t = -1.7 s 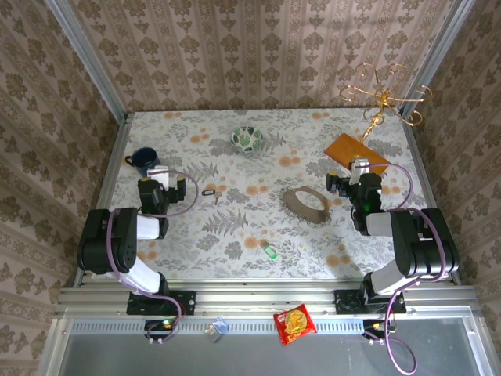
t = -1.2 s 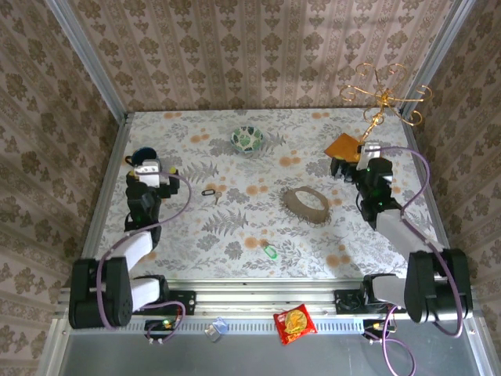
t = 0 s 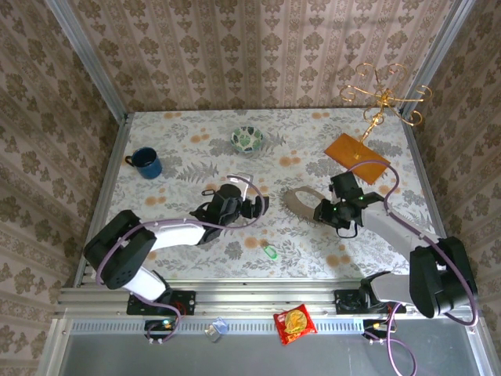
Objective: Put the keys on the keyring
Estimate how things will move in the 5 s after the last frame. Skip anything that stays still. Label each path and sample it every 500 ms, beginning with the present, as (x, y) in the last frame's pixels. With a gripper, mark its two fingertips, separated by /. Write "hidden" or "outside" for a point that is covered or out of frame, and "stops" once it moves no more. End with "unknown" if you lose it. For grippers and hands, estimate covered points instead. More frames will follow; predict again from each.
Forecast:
metal keyring plate with small rings: (305, 205) (305, 205) (305, 205) (305, 205) (303, 201) (295, 190) (279, 204) (268, 219) (264, 219) (264, 216) (264, 220)
robot's left gripper: (243, 189)/(265, 196) (251, 185)/(273, 191) (253, 186)/(274, 192) (253, 187)/(275, 193) (241, 179)/(265, 188) (243, 152)/(259, 170) (256, 178)/(261, 196) (260, 200)/(261, 210) (260, 210)/(260, 210) stops
robot's right gripper: (317, 217)/(323, 219) (312, 221)/(317, 223) (309, 219)/(313, 220) (309, 220)/(311, 220) (310, 209)/(310, 209) (299, 177)/(299, 177) (276, 188)/(276, 187) (263, 202)/(264, 201) (259, 207)/(259, 207) (273, 212)/(275, 201) (266, 212)/(266, 205)

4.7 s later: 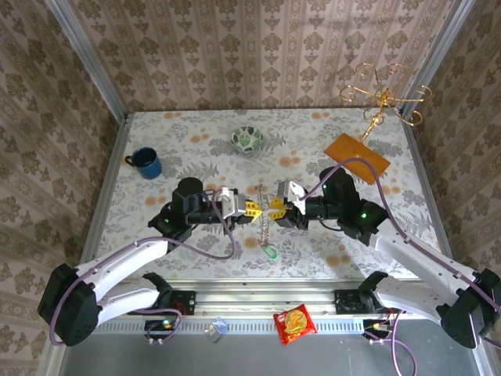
metal keyring plate with small rings: (264, 215) (265, 224) (265, 222) (263, 224) (260, 224) (260, 221) (254, 216) (233, 210) (213, 202) (207, 204) (208, 205)
robot's left gripper: (261, 211)/(261, 211) (262, 211)/(262, 211) (261, 210)/(261, 214) (259, 211)/(260, 214) (260, 214)/(260, 214) (261, 213)/(261, 213) (254, 207)/(254, 207) (232, 199)/(232, 199) (209, 196)/(209, 196) (205, 198)/(206, 198) (204, 198)/(205, 198)
robot's right gripper: (269, 215)/(270, 207) (264, 213)/(264, 206) (263, 211)/(263, 210) (264, 213)/(264, 213) (262, 215)/(262, 210) (273, 219)/(274, 212) (272, 220)/(274, 214) (274, 237)/(279, 234) (259, 245)/(265, 241) (261, 247)/(267, 243) (263, 246)/(267, 243)

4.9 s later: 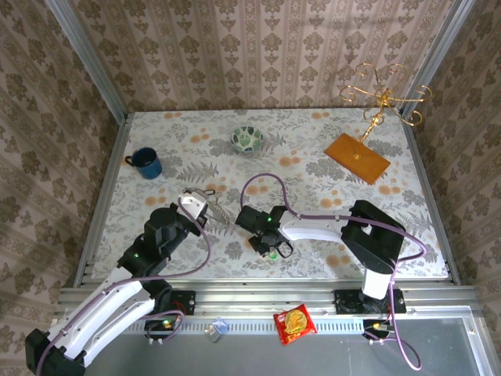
metal keyring plate with small rings: (207, 204) (210, 206) (217, 212) (241, 230) (250, 236) (252, 235) stops
key with green tag: (268, 250) (269, 251) hidden (265, 236) (260, 233) (258, 231) stops
robot's left gripper: (205, 198)/(205, 198) (204, 198)/(205, 198) (216, 205)/(216, 205) (239, 221)/(239, 222) (247, 228)/(247, 228) (250, 224)/(250, 225) stops
robot's right gripper: (263, 246)/(267, 243) (265, 244)/(266, 244) (262, 235)/(263, 234) (266, 229)/(266, 229) (259, 229)/(260, 228) (256, 224)/(256, 224) (255, 223)/(255, 223) (256, 222)/(256, 221) (254, 221)/(255, 221) (254, 217)/(258, 212) (266, 221)/(269, 212)

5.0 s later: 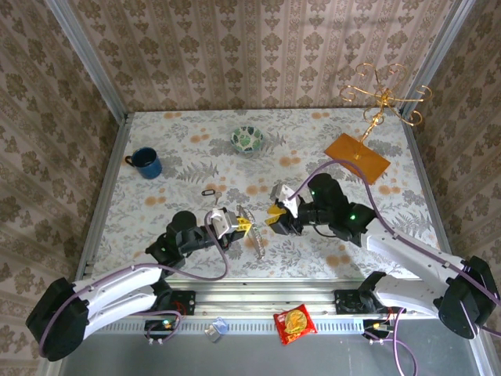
metal keyring plate with small rings: (251, 232) (252, 230) (253, 230) (252, 231) (253, 232) (254, 234) (256, 237) stops
robot's right gripper: (266, 221)/(269, 212) (259, 231)/(260, 223) (258, 228)/(259, 224) (259, 224)/(259, 223) (260, 227)/(260, 226) (268, 225)/(270, 216) (262, 228)/(263, 222) (259, 230)/(259, 225) (259, 229)/(259, 228) stops

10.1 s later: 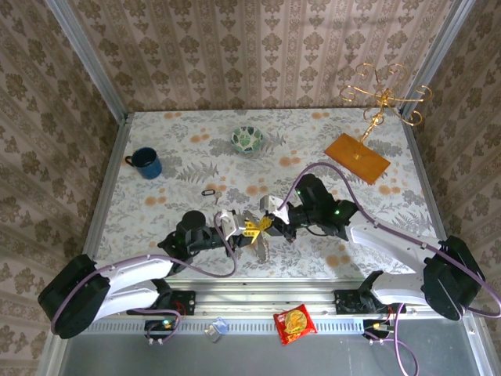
robot's right gripper: (260, 227)/(260, 227) (261, 227)/(261, 226) (260, 230)/(259, 226) (271, 233)/(273, 226) (268, 232)/(269, 226) (267, 231)/(267, 231) (266, 232)/(266, 231) (267, 233)/(269, 226) (265, 231)/(265, 225) (265, 230)/(265, 229) (265, 230)/(265, 229)

